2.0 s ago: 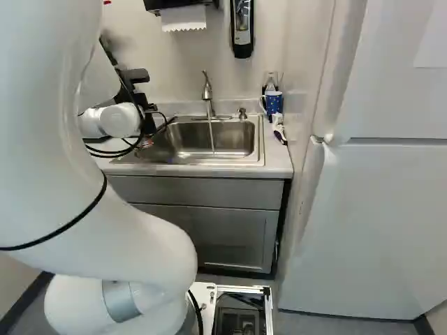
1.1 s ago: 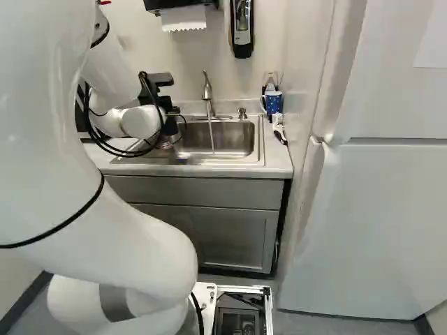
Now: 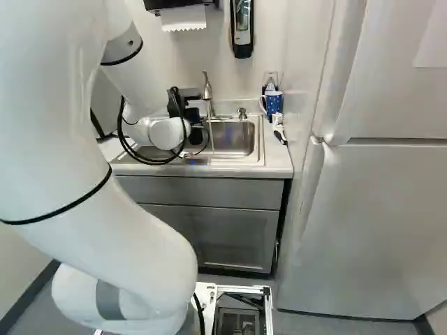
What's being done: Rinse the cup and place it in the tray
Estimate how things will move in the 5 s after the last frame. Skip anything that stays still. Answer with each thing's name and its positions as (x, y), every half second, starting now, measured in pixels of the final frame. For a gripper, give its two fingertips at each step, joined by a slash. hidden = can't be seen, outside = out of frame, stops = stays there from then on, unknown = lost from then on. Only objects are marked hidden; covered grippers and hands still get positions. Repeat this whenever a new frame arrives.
dark blue cup: (194, 129) (205, 129) (211, 128) stops
black two-finger gripper: (186, 120)/(203, 120) (196, 119)/(213, 119) (203, 119)/(219, 119) stops

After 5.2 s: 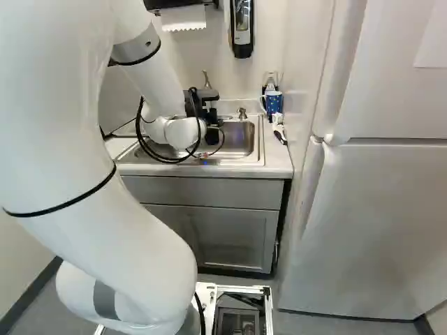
dark blue cup: (211, 128) (211, 128) (211, 128) (211, 128) (211, 128) (211, 128) (204, 129) (196, 129) (186, 127) (176, 124) (169, 121)
black two-finger gripper: (203, 119)/(219, 119) (203, 119)/(219, 119) (203, 119)/(219, 119) (203, 119)/(219, 119) (203, 119)/(219, 119) (203, 119)/(219, 119) (196, 119)/(212, 119) (187, 120)/(204, 120) (177, 118)/(194, 118) (167, 114)/(184, 114) (160, 111)/(177, 112)

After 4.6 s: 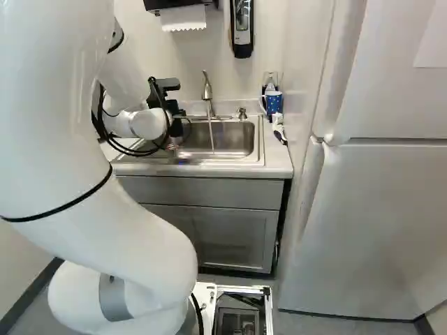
dark blue cup: (174, 123) (167, 120) (162, 118) (160, 117) (159, 115) (159, 114) (158, 112) (158, 111) stops
black two-finger gripper: (165, 113)/(182, 113) (159, 110)/(176, 111) (154, 108)/(170, 110) (154, 106)/(170, 113) (155, 104)/(169, 114) (157, 103)/(167, 115) (159, 103)/(166, 116) (160, 102)/(165, 117) (162, 101)/(163, 117) stops

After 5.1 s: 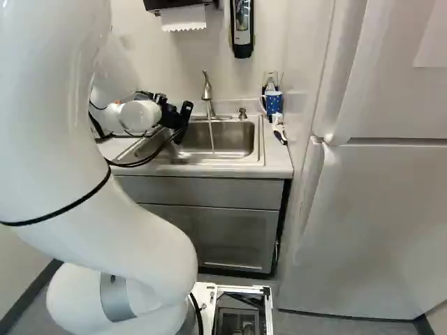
dark blue cup: (159, 107) (158, 110) (158, 111) (158, 112) (159, 114) (159, 115) (160, 117) (162, 118) (163, 117) (163, 116) (159, 111)
black two-finger gripper: (165, 102)/(160, 117) (162, 101)/(163, 117) (160, 102)/(164, 116) (158, 103)/(166, 116) (157, 103)/(168, 115) (155, 104)/(169, 114) (154, 106)/(170, 113) (154, 108)/(171, 110) (154, 108)/(171, 107) (153, 107)/(171, 106) (149, 101)/(166, 101)

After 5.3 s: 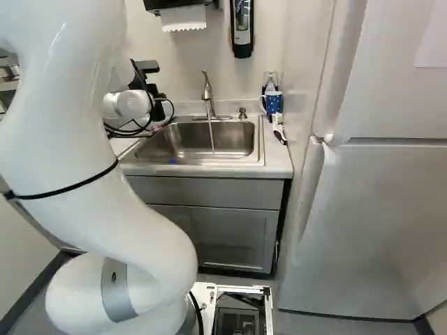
dark blue cup: (156, 107) (152, 108) (148, 109) (144, 110) stops
black two-finger gripper: (146, 98)/(163, 98) (142, 100)/(159, 99) (139, 101)/(155, 101) (135, 103)/(151, 102) (135, 106)/(152, 105) (133, 104)/(153, 103) (131, 102)/(155, 101) (129, 99)/(156, 98) (127, 93)/(156, 92) (128, 87)/(156, 86) (133, 81)/(162, 79)

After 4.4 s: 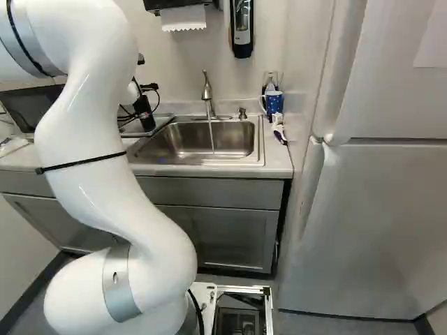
black two-finger gripper: (126, 89)/(155, 87) (132, 82)/(161, 81) (138, 75)/(167, 74) (144, 68)/(172, 68) (152, 61)/(181, 61) (163, 54)/(191, 54) (173, 55)/(202, 55) (176, 59)/(204, 59) (180, 63)/(205, 63) (179, 65)/(205, 66) (178, 68)/(205, 69)

